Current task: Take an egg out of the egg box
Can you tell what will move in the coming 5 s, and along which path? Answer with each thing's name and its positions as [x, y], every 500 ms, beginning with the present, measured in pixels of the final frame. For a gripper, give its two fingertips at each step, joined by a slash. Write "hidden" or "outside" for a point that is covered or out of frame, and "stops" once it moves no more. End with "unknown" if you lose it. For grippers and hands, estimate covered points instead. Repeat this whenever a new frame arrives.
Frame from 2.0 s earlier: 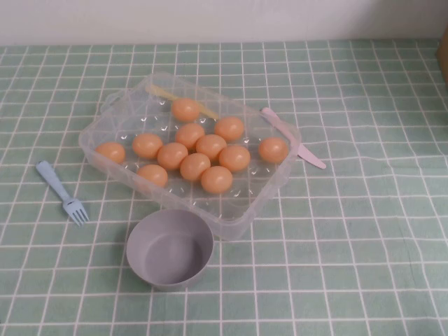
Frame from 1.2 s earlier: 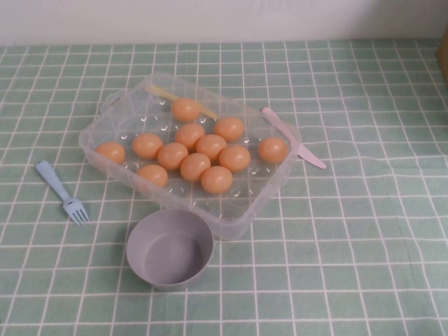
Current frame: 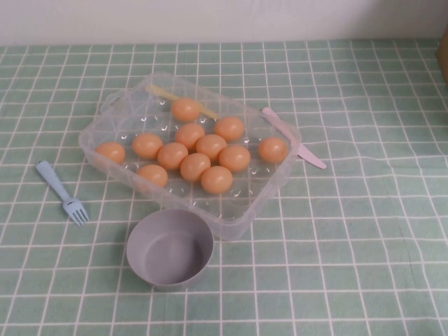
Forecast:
robot's left gripper: outside outside [33, 216]/[33, 216] [76, 142]/[76, 142] [110, 119]/[110, 119] [114, 146]/[114, 146] [115, 135]/[125, 154] [112, 136]/[122, 155] [109, 140]/[120, 158] [107, 141]/[118, 159] [106, 142]/[118, 161]

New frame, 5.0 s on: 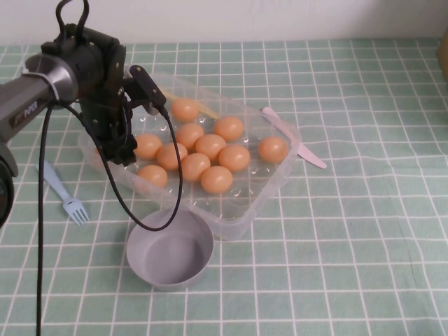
brown egg: [109, 154] [107, 155] [104, 152] [127, 102] [118, 194] [134, 215] [150, 236] [157, 248] [156, 252] [162, 239] [165, 238]
robot's left gripper: [106, 142]/[118, 161] [108, 149]/[120, 166] [107, 143]/[119, 158] [130, 89]/[146, 106] [119, 172]/[137, 191] [148, 217]/[166, 233] [158, 233]/[174, 248] [159, 234]/[175, 249] [158, 234]/[176, 252] [163, 195]/[186, 218] [114, 212]/[114, 212]

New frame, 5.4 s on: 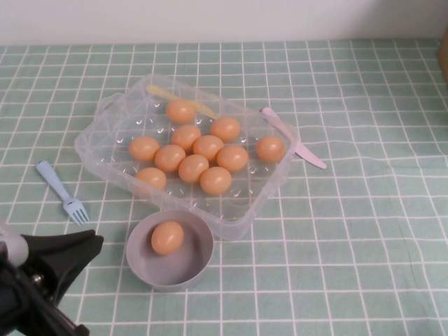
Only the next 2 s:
robot's left gripper: [94, 243]/[94, 243] [52, 191]/[53, 191] outside outside [6, 324]/[6, 324]

